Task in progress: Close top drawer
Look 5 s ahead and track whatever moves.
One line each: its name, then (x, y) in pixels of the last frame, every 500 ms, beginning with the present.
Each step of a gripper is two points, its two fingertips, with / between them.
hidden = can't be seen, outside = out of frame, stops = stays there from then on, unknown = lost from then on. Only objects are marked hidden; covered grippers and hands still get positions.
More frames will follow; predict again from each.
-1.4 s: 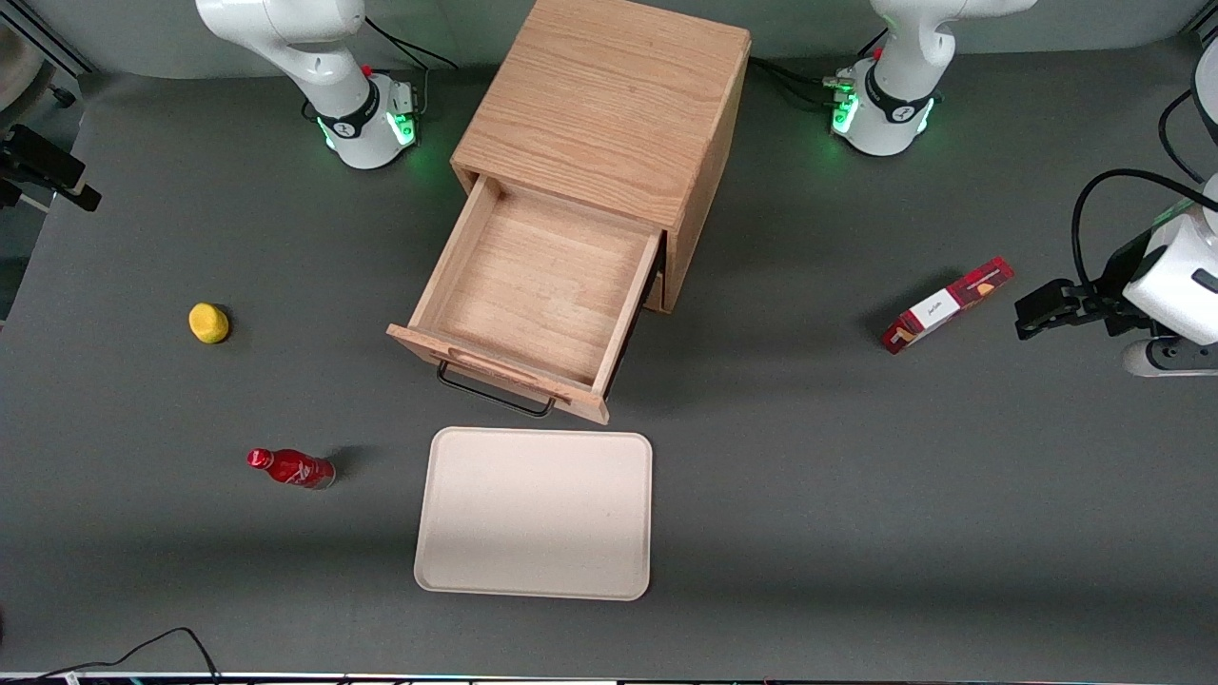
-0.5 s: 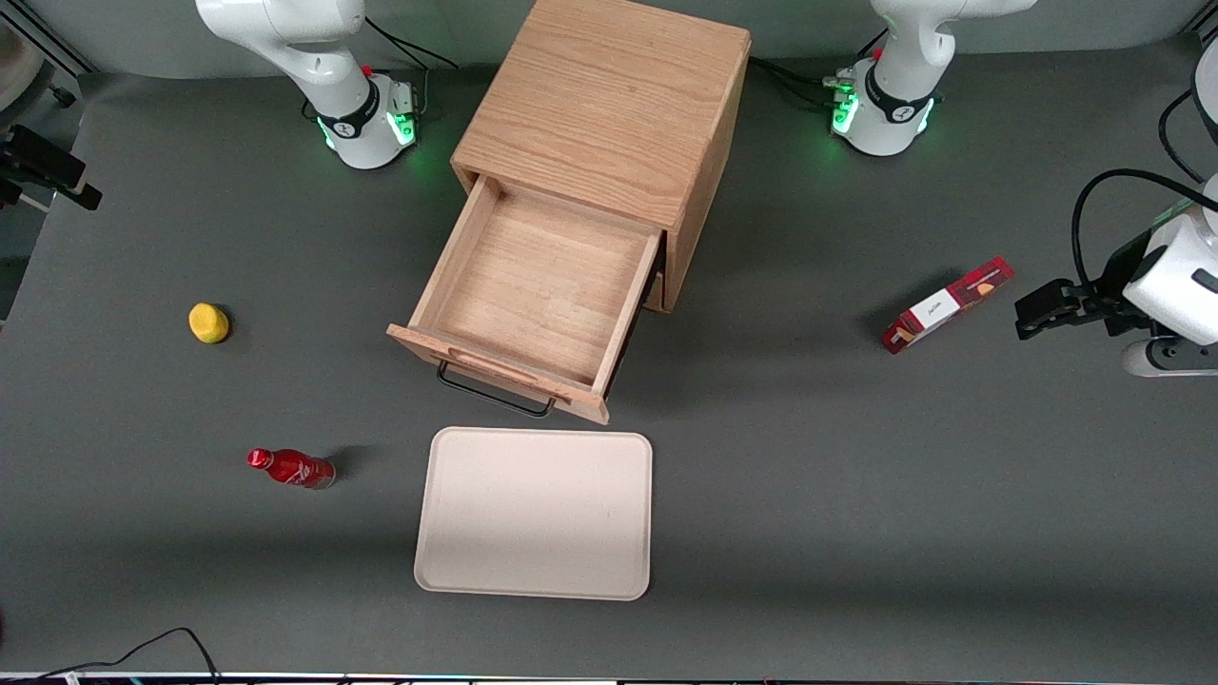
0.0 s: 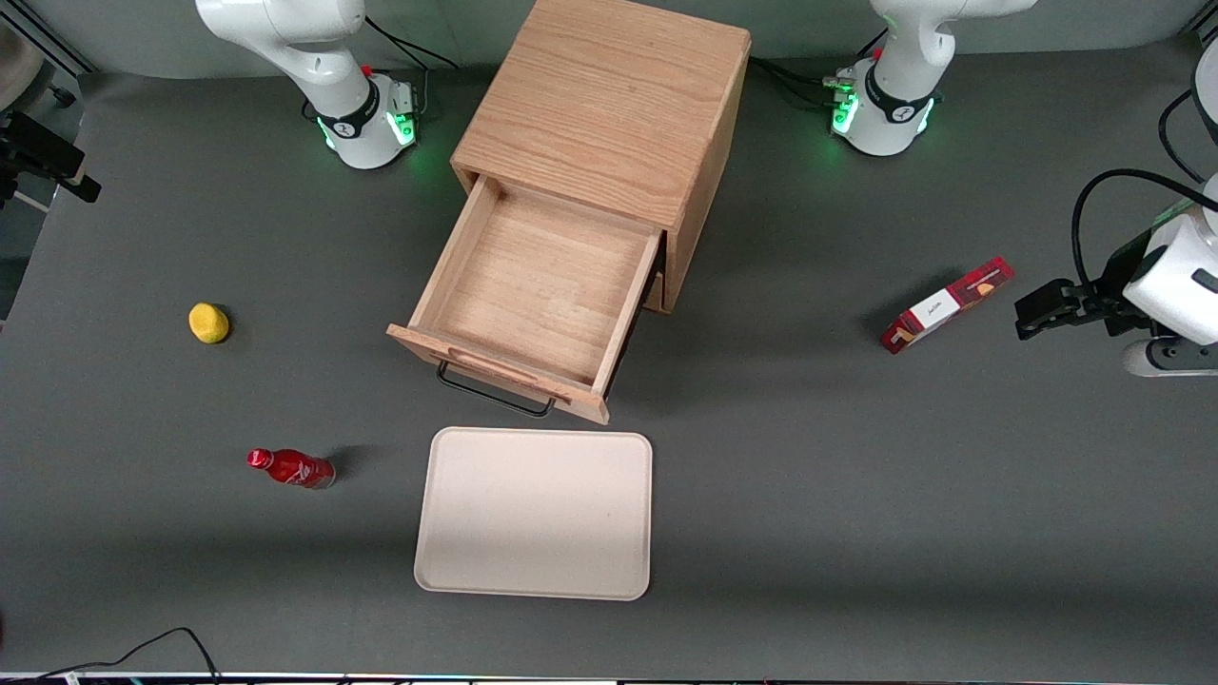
gripper: (19, 195)/(96, 197) (97, 263)/(181, 248) (259, 328)/(336, 293) (331, 373)/(385, 313) (352, 413)/(391, 346) (397, 429)/(428, 367) (416, 436)/(446, 378) (432, 440)/(467, 386) (443, 440)/(475, 389) (448, 438)/(480, 387) (453, 435)/(484, 384)

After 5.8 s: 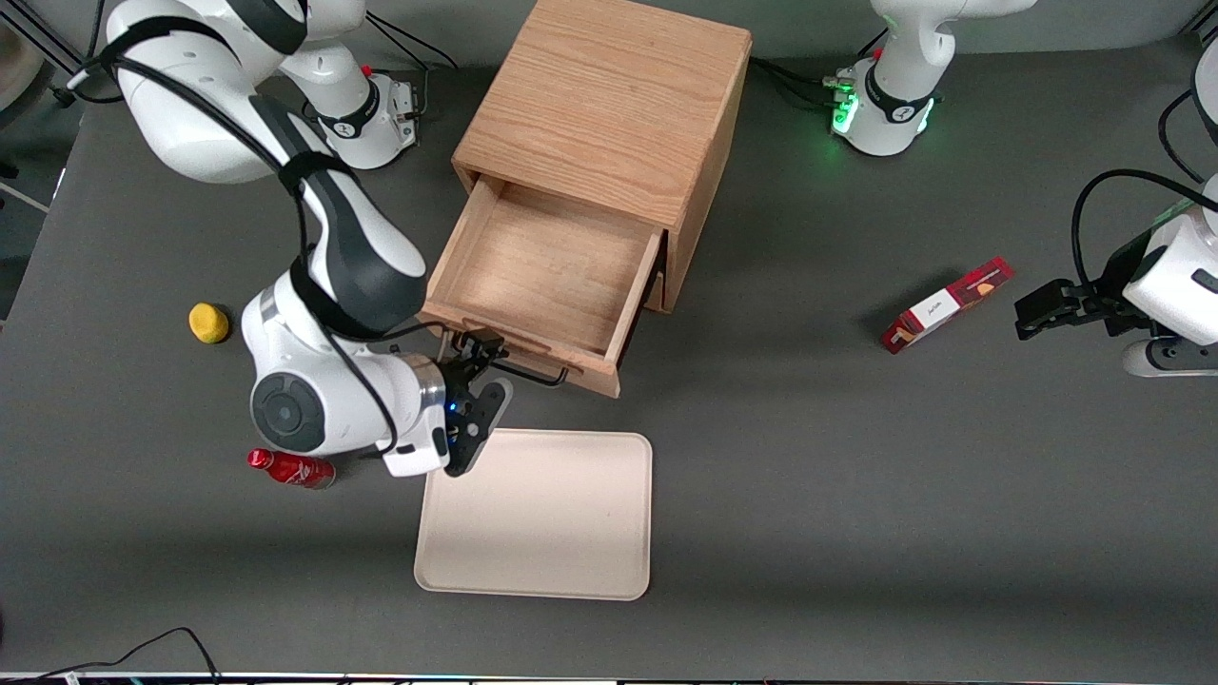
wooden top drawer: (544, 270) (553, 246) (560, 230) (569, 211) (579, 188) (585, 171) (590, 160) stops
gripper: (474, 406)/(502, 353) (484, 377)/(512, 324) (495, 362)/(523, 310) (512, 341)/(541, 290) (525, 314)/(553, 262) (530, 290)/(557, 238) (534, 279)/(561, 227) (537, 277)/(563, 225) (537, 269)/(564, 212) (484, 221)/(530, 163) (281, 136)/(368, 130)

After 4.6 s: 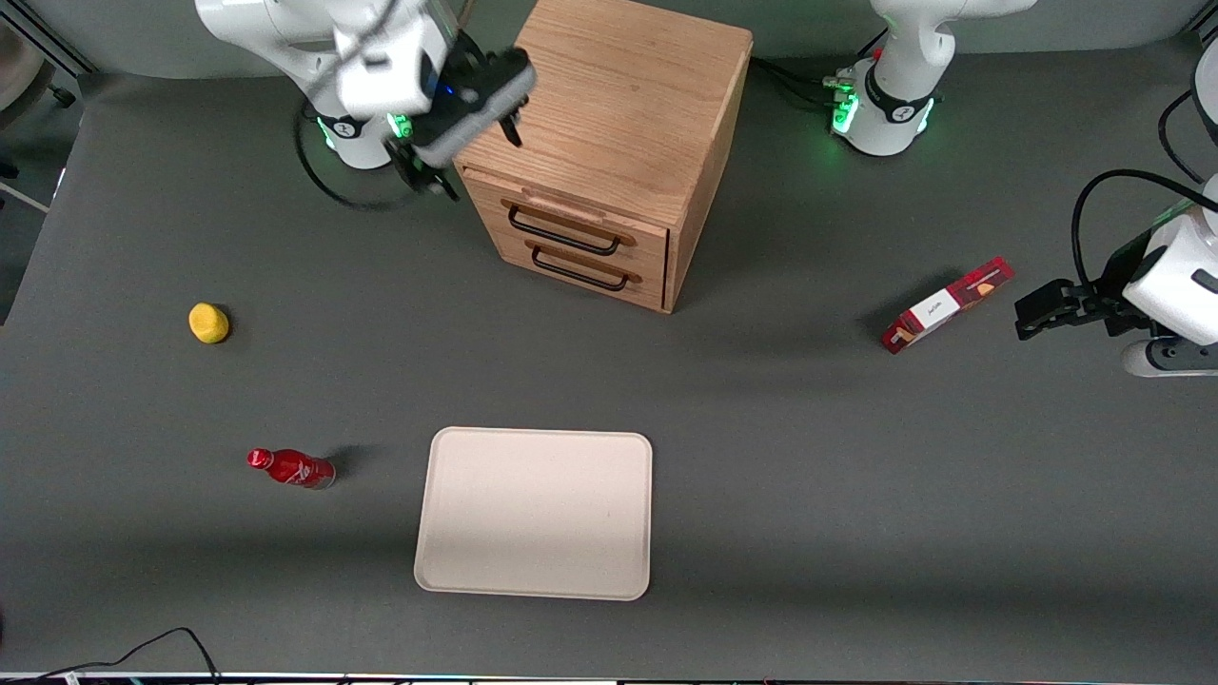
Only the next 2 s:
gripper: (450, 192)/(510, 143) (221, 132)/(308, 134) (69, 139)/(147, 156) (42, 185)/(115, 202) (45, 197)/(114, 214)

